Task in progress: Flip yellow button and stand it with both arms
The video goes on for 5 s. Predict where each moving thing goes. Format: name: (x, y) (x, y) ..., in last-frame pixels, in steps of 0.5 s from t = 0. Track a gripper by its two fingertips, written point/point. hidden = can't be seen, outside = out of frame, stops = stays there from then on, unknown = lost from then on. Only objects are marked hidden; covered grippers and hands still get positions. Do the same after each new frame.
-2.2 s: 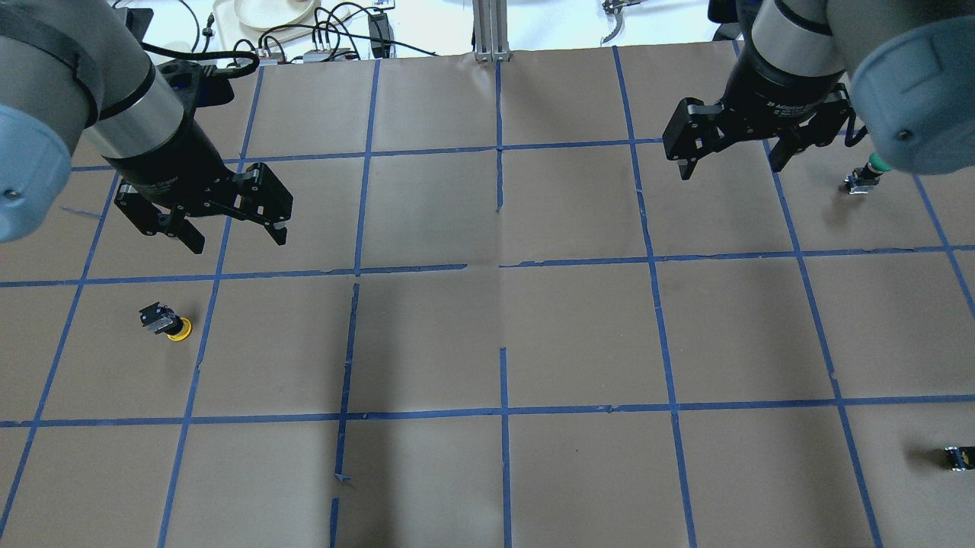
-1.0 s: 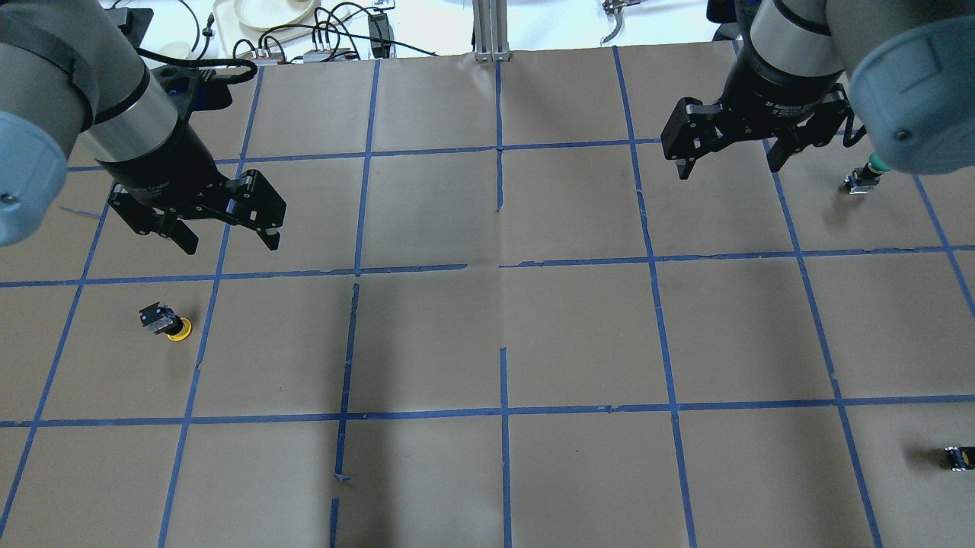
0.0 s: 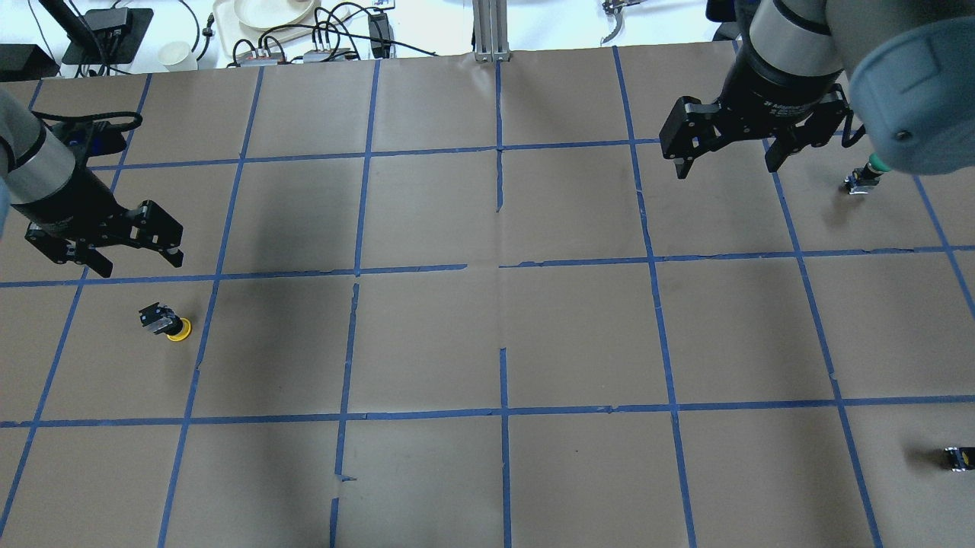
yellow push button: (165, 321) (165, 321) (165, 321) (165, 321) (165, 321) (165, 321) (165, 321) (174, 313) (189, 300) (204, 288) (267, 250)
robot's left gripper: (112, 270)/(178, 260) (108, 299)/(169, 285) (109, 303)/(167, 288) (116, 314)/(171, 298) (125, 318)/(169, 305) (126, 320)/(164, 310) (127, 322)/(164, 312) (131, 324)/(167, 313) (139, 321)/(164, 313) (167, 298)/(191, 290) (243, 255)/(263, 237)

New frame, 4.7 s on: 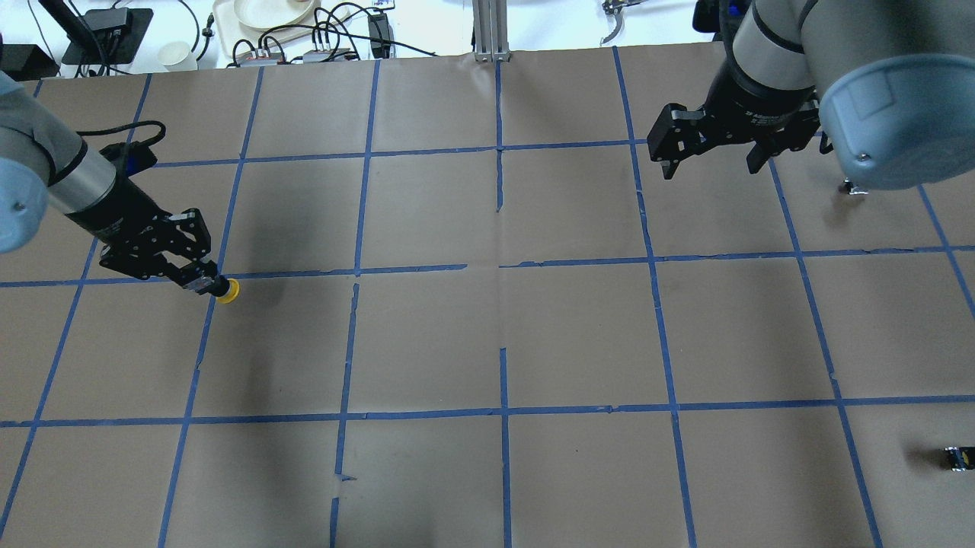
yellow push button: (210, 283) (301, 230) (385, 180) (470, 142) (548, 111) (579, 117) stops
robot's left gripper: (188, 282)/(212, 272) (277, 236)/(293, 214) (368, 191)/(378, 162) (467, 157)/(470, 121) (537, 136)/(534, 95) (563, 146)/(556, 106) stops
robot's right gripper: (669, 171)/(747, 166) (670, 171)/(748, 167) (680, 164)/(756, 170) (694, 119)/(746, 167) (681, 66)/(705, 140) (639, 53)/(650, 139) (610, 76)/(620, 162) (602, 77)/(609, 145) (601, 72)/(607, 135) (601, 74)/(607, 132) (599, 82)/(603, 121)

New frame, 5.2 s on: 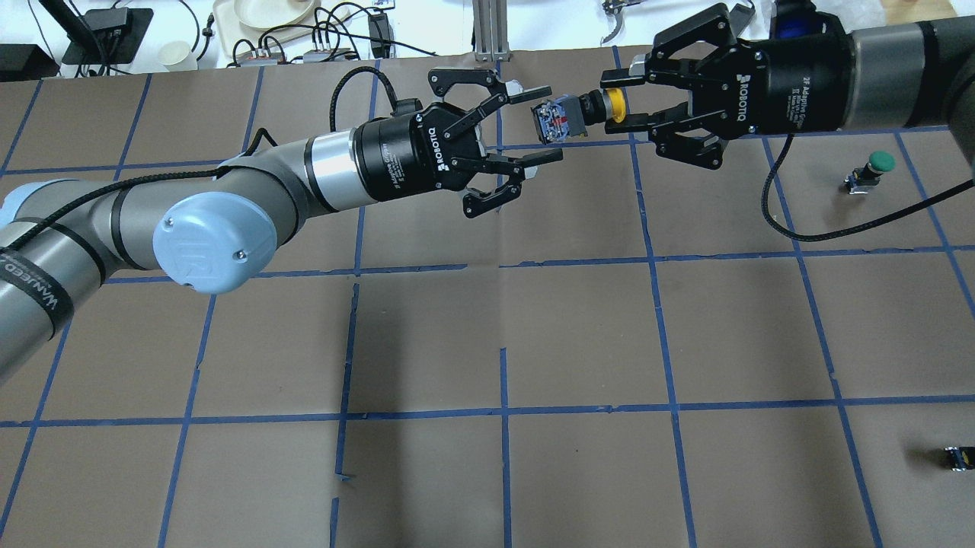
yellow push button: (580, 113) (589, 109) (641, 147) (721, 209) (785, 238) (847, 247) (888, 254) (900, 266) (912, 278) stops
robot's left gripper: (564, 147)/(555, 98) (546, 175)/(537, 82) (446, 188)/(465, 114) (328, 182)/(374, 134) (225, 210)/(295, 194) (198, 225)/(273, 214) (195, 223)/(272, 212) (212, 228)/(291, 220) (206, 226)/(286, 219) stops
robot's right gripper: (599, 81)/(603, 120) (604, 78)/(607, 117) (650, 99)/(661, 134) (732, 190)/(756, 212) (775, 216)/(800, 237) (846, 216)/(869, 237) (909, 246)/(926, 269) (930, 264)/(942, 288) (937, 266)/(942, 290) (935, 268)/(934, 292) (928, 268)/(925, 292)

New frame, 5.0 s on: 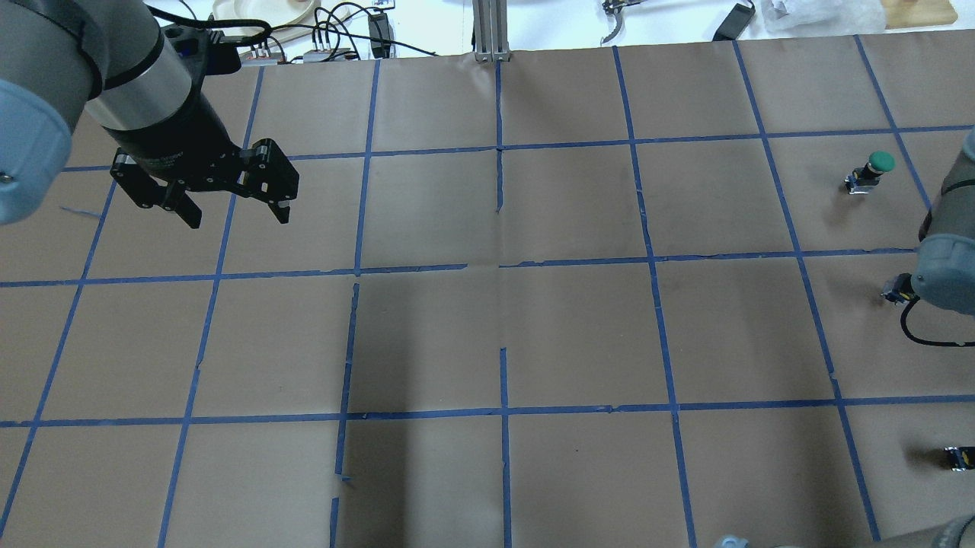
yellow push button: (911, 285) (912, 286) (918, 292) (924, 306) stops
robot's right gripper: (929, 268)/(927, 292) (925, 269)/(919, 292) (939, 276)/(927, 298) (944, 289)/(932, 310) outside/(956, 331) outside outside outside (956, 171)/outside (818, 141)/(893, 174) (717, 132)/(795, 149)

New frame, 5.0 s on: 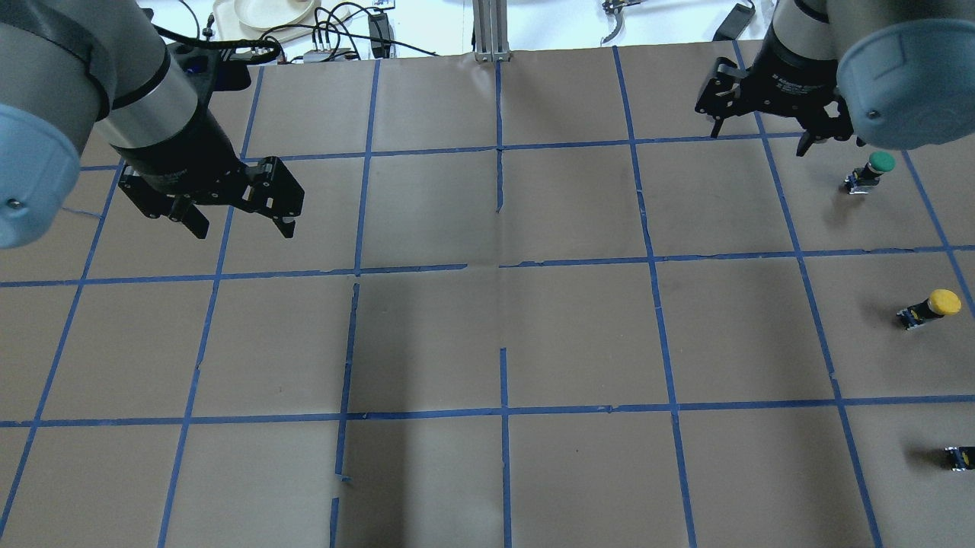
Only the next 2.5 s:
robot's right gripper: (721, 132)/(799, 149) (693, 135)/(772, 145) (670, 114)/(748, 124) (651, 125)/(728, 132) (641, 131)/(718, 137) (641, 132)/(717, 138)

